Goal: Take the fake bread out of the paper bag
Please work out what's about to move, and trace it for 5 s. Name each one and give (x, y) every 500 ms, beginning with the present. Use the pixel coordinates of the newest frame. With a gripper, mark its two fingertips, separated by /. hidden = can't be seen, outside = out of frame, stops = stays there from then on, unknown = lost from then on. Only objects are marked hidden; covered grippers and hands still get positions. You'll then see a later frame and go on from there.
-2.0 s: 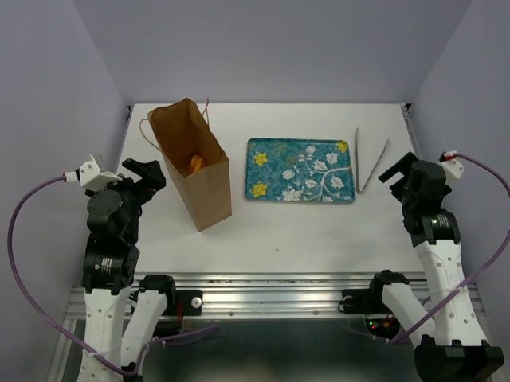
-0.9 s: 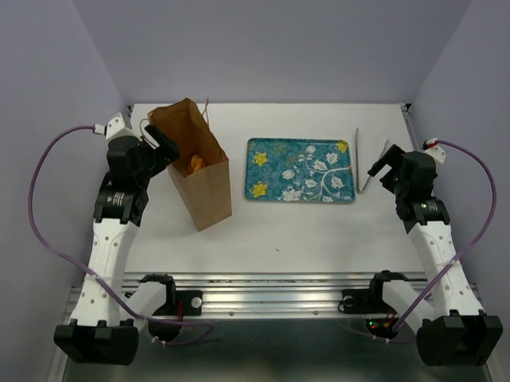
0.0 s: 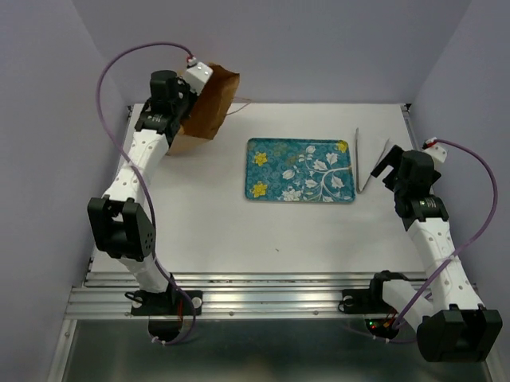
brown paper bag: (199, 109) (192, 146) (193, 156) (194, 159) (195, 163) (195, 168) (195, 170) (196, 169) (197, 165) (199, 162) (204, 160)
metal tongs: (367, 162) (367, 162) (367, 162) (367, 162) (368, 162) (369, 162) (373, 162) (381, 143) (342, 157) (295, 188) (273, 192)
robot's left gripper: (186, 98)/(186, 98) (209, 151)/(209, 151) (208, 156)/(208, 156) (209, 154)/(209, 154) (208, 162)/(208, 162) (206, 164)/(206, 164) (206, 163)/(206, 163) (207, 165)/(207, 165) (208, 161)/(208, 161) (213, 153)/(213, 153) (219, 151)/(219, 151)
robot's right gripper: (382, 166)/(406, 182) (382, 168)/(407, 184) (371, 180)/(395, 193) (362, 171)/(384, 183) (358, 165)/(380, 176) (358, 170)/(380, 180) (366, 170)/(375, 174) (376, 149)/(384, 154) (343, 155)/(351, 156) (303, 198)/(307, 197) (277, 205)/(282, 205)

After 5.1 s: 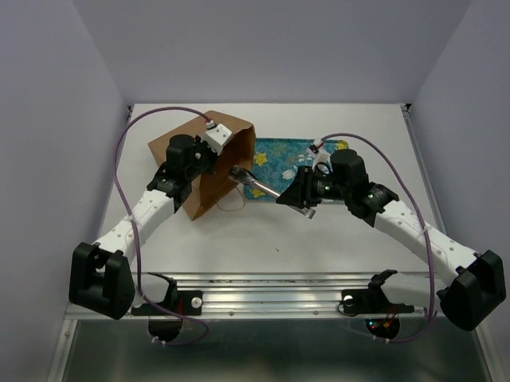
metal tongs: (270, 191) (265, 178) (241, 163) (224, 154) (215, 158) (210, 161) (209, 163) (204, 161) (214, 167) (231, 170) (249, 175)
robot's left gripper: (219, 149)/(219, 149) (220, 146)/(220, 146) (220, 142)/(220, 142) (222, 142)/(222, 142) (225, 143)/(225, 143) (227, 145)/(227, 145) (230, 154)/(230, 154) (231, 157)/(231, 157) (230, 157)/(230, 157) (227, 156)/(227, 156) (225, 154)/(225, 154)
robot's right gripper: (276, 201)/(281, 201) (271, 190)/(277, 191) (243, 172)/(250, 174) (225, 162)/(233, 166) (217, 168)/(226, 175) (213, 167)/(222, 175) (212, 171)/(220, 179) (210, 169)/(215, 173) (219, 176)/(224, 180) (238, 179)/(242, 182) (251, 187)/(256, 190)

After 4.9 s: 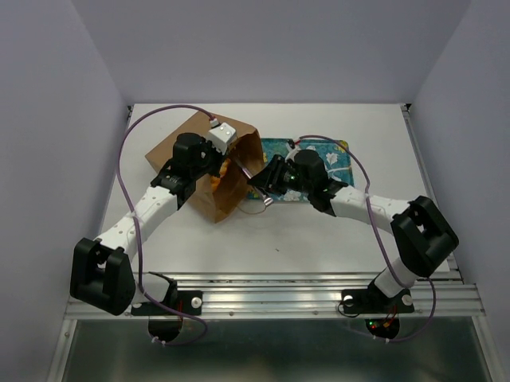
metal tongs: (245, 174) (261, 181) (289, 186) (316, 183) (335, 171) (348, 166) (345, 169) (344, 171) (347, 170) (347, 159) (320, 179)
braided bread loaf: (217, 170) (228, 180) (252, 184) (284, 177) (312, 166) (322, 166) (314, 169) stops
robot's right gripper: (247, 183)/(252, 186) (265, 190)/(270, 192) (292, 197)/(296, 198) (317, 192)/(323, 195) (335, 178)/(343, 181) (348, 172)/(353, 176) (344, 174)/(350, 178) (344, 177)/(350, 182) (347, 175)/(356, 182) (351, 166)/(359, 170) (335, 186)/(339, 185)

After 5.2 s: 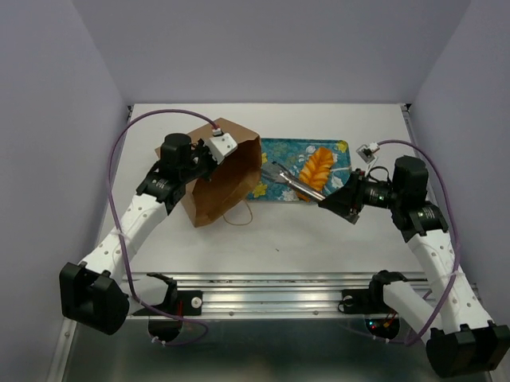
metal tongs: (307, 190) (276, 211) (254, 187) (234, 177) (223, 172) (218, 175) (215, 180) (213, 181) (214, 180) (223, 178) (241, 183)
robot's right gripper: (318, 204)/(321, 201) (286, 222)/(290, 219) (258, 195)/(266, 193) (233, 183)/(242, 183) (224, 183)/(233, 184) (218, 196)/(228, 196) (216, 195)/(227, 195) (215, 196)/(222, 197) (214, 196)/(219, 197) (229, 188)/(234, 188) (245, 188)/(250, 189)

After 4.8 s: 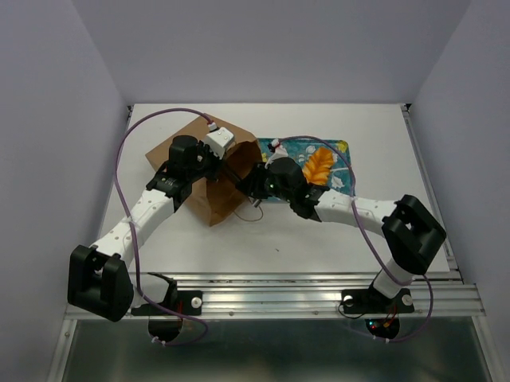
brown paper bag: (206, 166) (204, 163) (202, 162) (202, 160) (200, 162) (194, 164) (190, 166) stops
metal tongs: (233, 177) (254, 192) (291, 202) (324, 162) (315, 132) (308, 138) (304, 146) (299, 153) (294, 160) (290, 167) (284, 149)
small croissant: hidden (226, 180) (258, 181) (315, 138) (296, 104) (293, 118) (291, 131) (287, 140) (283, 148) (278, 156) (277, 157)
robot's left gripper: (224, 160)/(224, 160) (220, 155)/(220, 155) (219, 151)/(219, 151) (217, 146)/(217, 146) (214, 148)/(214, 148) (208, 153)/(208, 153) stops
robot's right gripper: (237, 185)/(242, 185) (256, 197)/(261, 197) (296, 212)/(301, 211) (324, 170)/(332, 170) (319, 137)/(324, 131) (314, 139)/(315, 133) (312, 155)/(311, 149) (304, 163)/(303, 158) (304, 173)/(301, 162) (302, 180)/(300, 168) (296, 170)/(297, 157)

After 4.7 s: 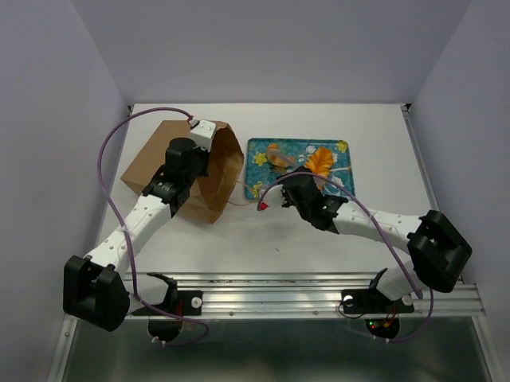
brown paper bag: (187, 168) (187, 168) (189, 169) (197, 169) (201, 170) (205, 174) (206, 173) (206, 171) (206, 169) (208, 169) (211, 169)
metal tongs: (288, 168) (280, 136) (276, 123) (281, 149) (267, 193) (253, 194) (243, 195) (233, 198) (224, 197) (215, 192) (207, 185)
robot's left gripper: (204, 154)/(204, 154) (206, 158)/(206, 158) (211, 157)/(211, 157) (216, 158)/(216, 158) (218, 159)/(218, 159) (219, 170)/(219, 170) (221, 174)/(221, 174) (219, 161)/(219, 161) (222, 163)/(222, 163) (225, 163)/(225, 163) (228, 165)/(228, 165)
robot's right gripper: (302, 179)/(300, 167) (293, 165)/(295, 152) (285, 128)/(297, 117) (287, 162)/(299, 159) (273, 209)/(282, 205) (256, 207)/(265, 204) (243, 199)/(252, 197) (240, 204)/(248, 203) (223, 202)/(231, 201) (215, 200)/(222, 200) (205, 196)/(214, 197)

